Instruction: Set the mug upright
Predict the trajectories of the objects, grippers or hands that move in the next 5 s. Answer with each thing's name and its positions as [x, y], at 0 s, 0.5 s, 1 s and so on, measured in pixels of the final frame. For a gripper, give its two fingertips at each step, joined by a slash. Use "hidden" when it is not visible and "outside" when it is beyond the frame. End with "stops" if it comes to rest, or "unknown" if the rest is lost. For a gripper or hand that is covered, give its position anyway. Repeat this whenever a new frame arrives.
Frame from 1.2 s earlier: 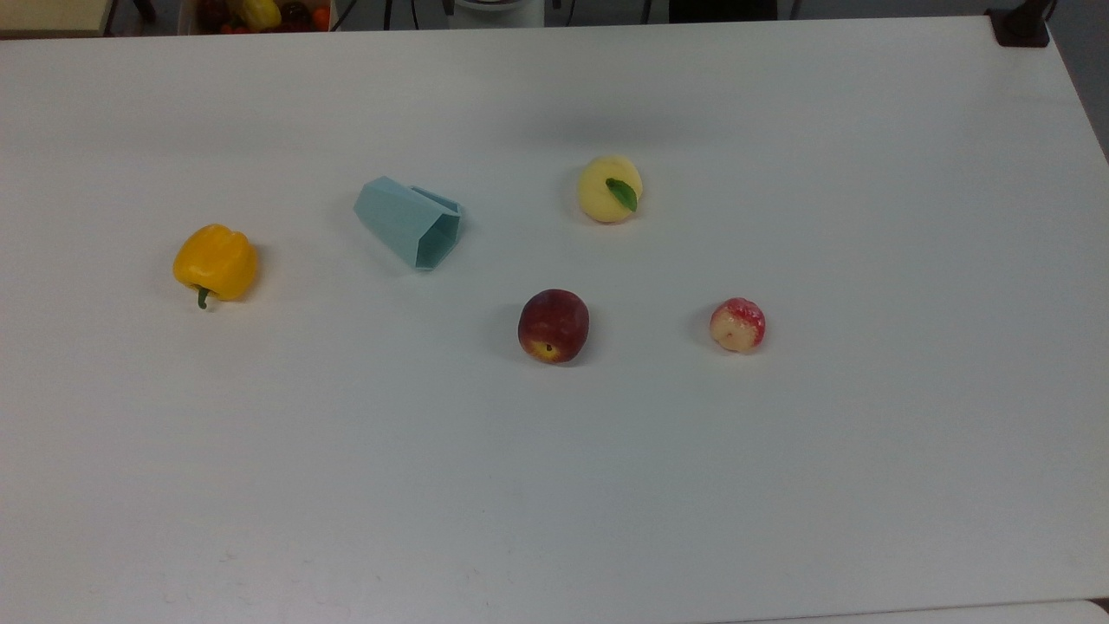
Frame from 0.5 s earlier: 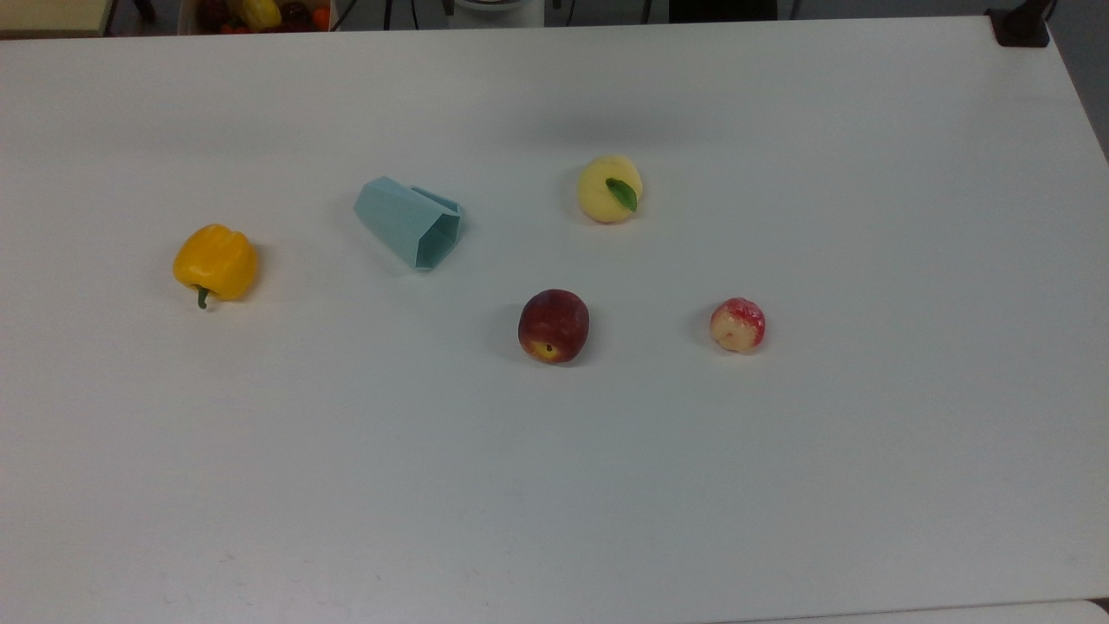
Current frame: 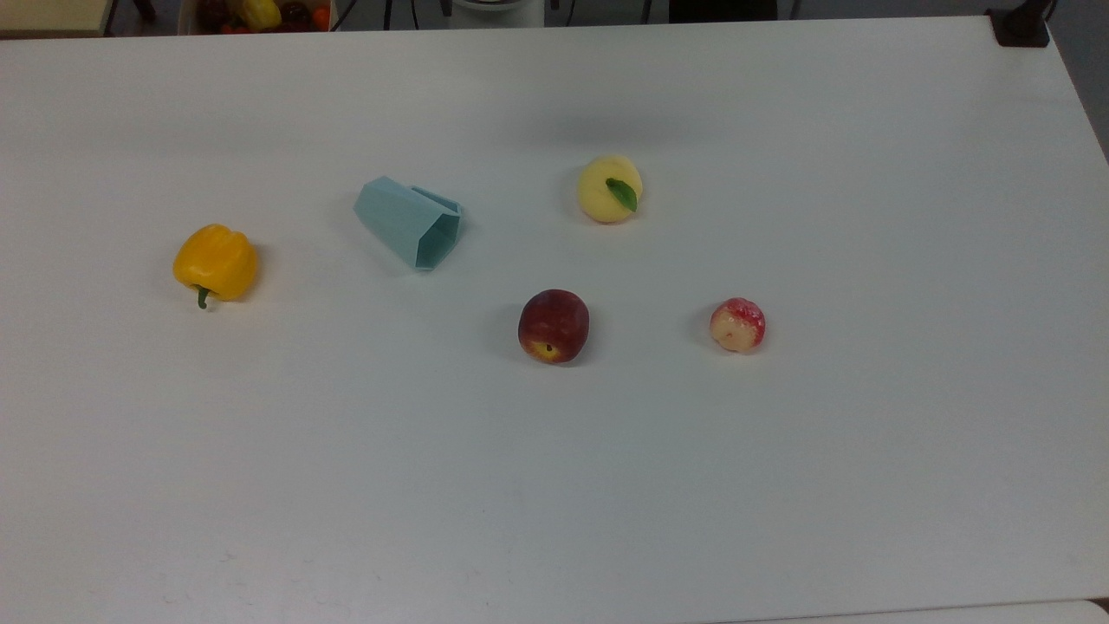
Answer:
light blue hexagonal mug: [409, 222] [409, 222] [409, 222] [409, 222] [409, 222] [409, 222] [409, 221] [408, 218] [406, 214] [407, 210] [429, 199]
gripper: [454, 12]/[551, 7] [437, 10]/[533, 17] [439, 47]/[521, 88] [442, 131]/[500, 192] [435, 202]/[483, 262] [409, 204]/[454, 265] [386, 199]/[434, 255] [385, 195]/[412, 220] [399, 207]/[399, 207] [400, 205]/[400, 205] [416, 194]/[416, 194]

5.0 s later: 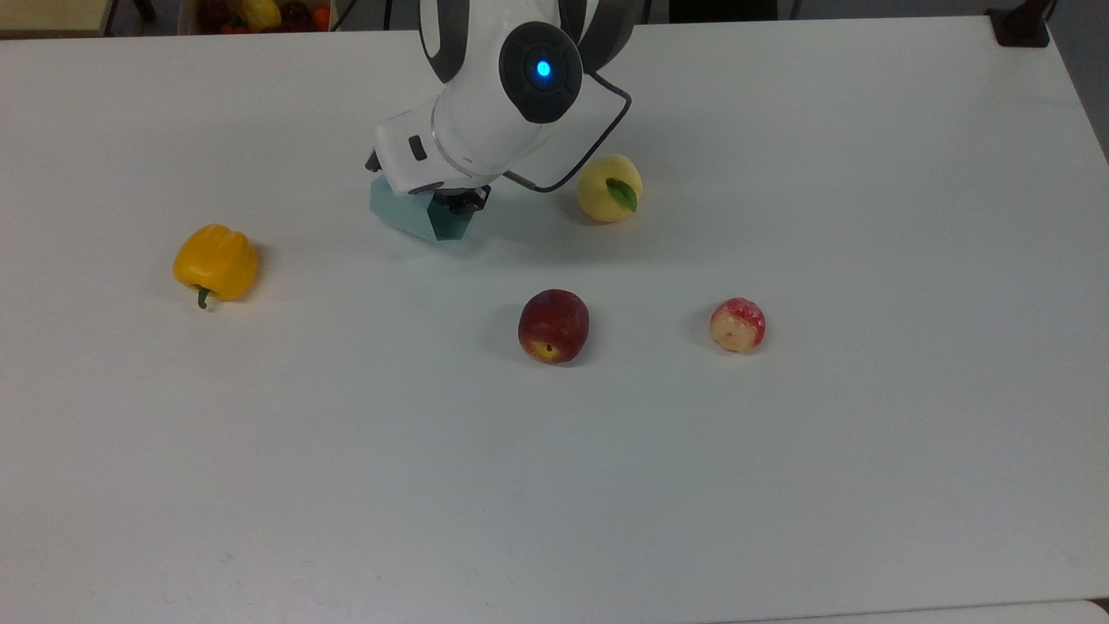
light blue hexagonal mug: [425, 201] [472, 181] [473, 168] [458, 183] [452, 201] [459, 197] stops
gripper: [415, 195]/[415, 195] [460, 183]/[460, 183] [455, 173]/[455, 173] [425, 189]/[425, 189] [431, 216]/[431, 216] [415, 232]/[444, 203] [385, 215]/[442, 160] [365, 75]/[446, 33] outside outside [413, 27]/[510, 19]

